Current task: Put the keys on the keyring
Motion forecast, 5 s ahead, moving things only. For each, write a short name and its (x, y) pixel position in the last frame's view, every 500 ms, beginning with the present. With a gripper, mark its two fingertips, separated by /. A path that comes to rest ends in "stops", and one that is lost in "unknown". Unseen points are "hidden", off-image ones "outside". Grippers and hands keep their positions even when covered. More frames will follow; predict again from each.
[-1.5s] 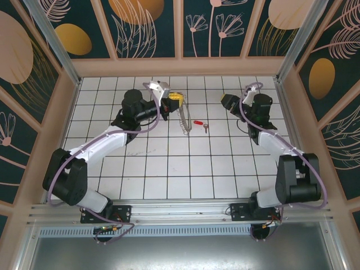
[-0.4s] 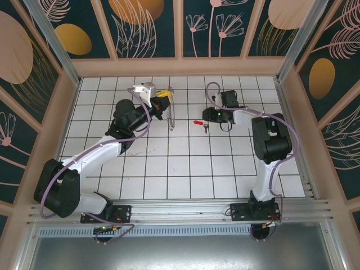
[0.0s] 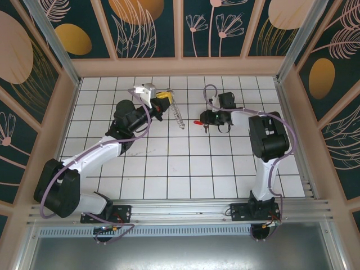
key with red tag: (201, 125) (201, 126) (201, 127) (201, 128) (201, 128) (201, 128) (201, 128) (201, 128) (202, 128) (202, 117) (200, 109)
robot's right gripper: (201, 119)/(206, 120) (201, 123)/(205, 123) (199, 124)/(203, 125) (199, 126)/(203, 126) (200, 126)/(203, 126) (201, 127)/(203, 127) (201, 127)/(203, 127) (202, 128)/(204, 128) (203, 127)/(205, 127) (204, 123)/(204, 123) (201, 104)/(201, 104)

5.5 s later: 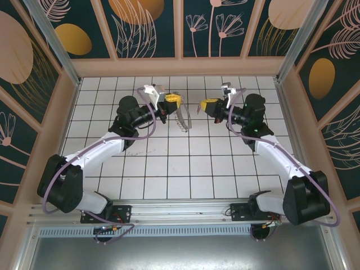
large metal keyring with small rings: (182, 114) (196, 118) (195, 116) (191, 115) stops
key with red tag: (200, 107) (205, 109) (204, 109) (199, 107) (196, 106) stops
robot's left gripper: (180, 98)/(180, 98) (190, 99)/(190, 99) (191, 101)/(191, 101) (191, 101)/(191, 101) (191, 101)/(191, 101) (192, 101)/(192, 101) (192, 102)/(192, 102) (191, 102)/(191, 102) stops
robot's right gripper: (202, 103)/(202, 103) (207, 104)/(207, 104) (207, 103)/(207, 103) (201, 103)/(201, 103) (198, 102)/(198, 102) (196, 101)/(196, 101) (195, 100)/(196, 100) (198, 99)/(198, 99) (195, 103)/(195, 103) stops

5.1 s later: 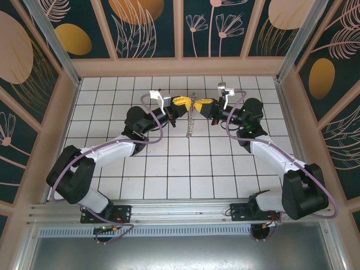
large metal keyring with small rings: (191, 115) (192, 113) (191, 111) (184, 111) (184, 107) (185, 107) (187, 106) (186, 105) (183, 105) (181, 104) (183, 107)
key with red tag: (193, 106) (193, 105) (193, 103) (191, 100) (188, 97) stops
robot's left gripper: (190, 100)/(190, 100) (190, 98)/(190, 98) (188, 94)/(188, 94) (187, 93)/(187, 93) (184, 90)/(184, 90) stops
robot's right gripper: (196, 103)/(196, 103) (194, 103)/(194, 103) (197, 104)/(198, 101) (207, 97)/(210, 96) (202, 91)/(204, 90) (195, 91)/(196, 90) (192, 92)/(192, 90) (191, 92)/(191, 91) (188, 93)/(188, 93) (187, 97)/(188, 95) (198, 91)/(201, 91)

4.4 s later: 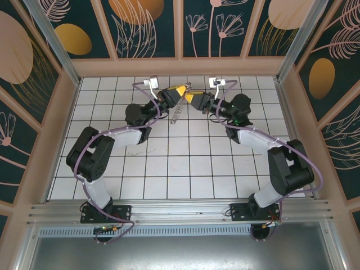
large metal keyring with small rings: (181, 104) (183, 107) (186, 109) (183, 111) (184, 111) (184, 111) (184, 110) (188, 108) (193, 98) (188, 102) (183, 103)
key with red tag: (185, 96) (187, 98) (190, 100) (188, 102) (188, 102) (188, 103) (187, 102) (190, 100) (194, 91) (190, 93) (187, 95)
robot's left gripper: (184, 87)/(184, 87) (184, 87)/(184, 87) (184, 90)/(184, 90) (185, 93)/(185, 93) (185, 93)/(185, 93) (185, 93)/(185, 93) (185, 93)/(185, 93) (184, 92)/(184, 93) (173, 81)/(176, 82) (175, 77)/(178, 78) (180, 83)/(181, 83)
robot's right gripper: (186, 95)/(187, 94) (196, 93)/(198, 92) (197, 85)/(200, 85) (192, 87)/(195, 87) (191, 89)/(193, 88) (188, 90)/(189, 90) (188, 93)/(189, 93) (189, 93)/(189, 93) (195, 84)/(196, 84) (191, 82)/(191, 82) (188, 85)/(188, 85)

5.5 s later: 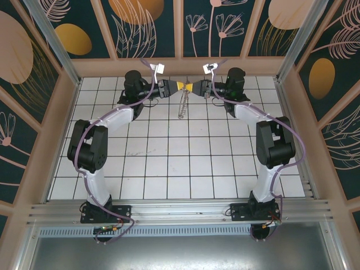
robot's right gripper: (186, 86)/(186, 86) (184, 87)/(184, 87) (184, 88)/(184, 88) (184, 88)/(184, 88) (186, 89)/(186, 89) (190, 91)/(191, 91) (187, 92)/(187, 92) (185, 97)/(185, 97) (191, 96)/(192, 95) (189, 90)/(189, 90) (188, 90)/(188, 90)

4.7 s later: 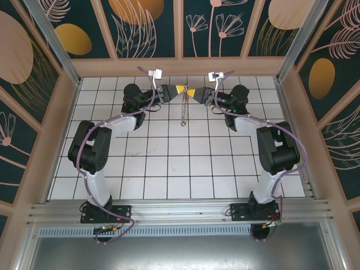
robot's right gripper: (188, 91)/(188, 90) (188, 91)/(188, 91) (183, 94)/(183, 94) (189, 100)/(189, 100) (196, 80)/(197, 80) (186, 81)/(188, 82) (187, 80)/(188, 81) (191, 80)/(193, 80) (190, 84)/(192, 84) (190, 88)/(192, 89) (190, 89)/(191, 90)

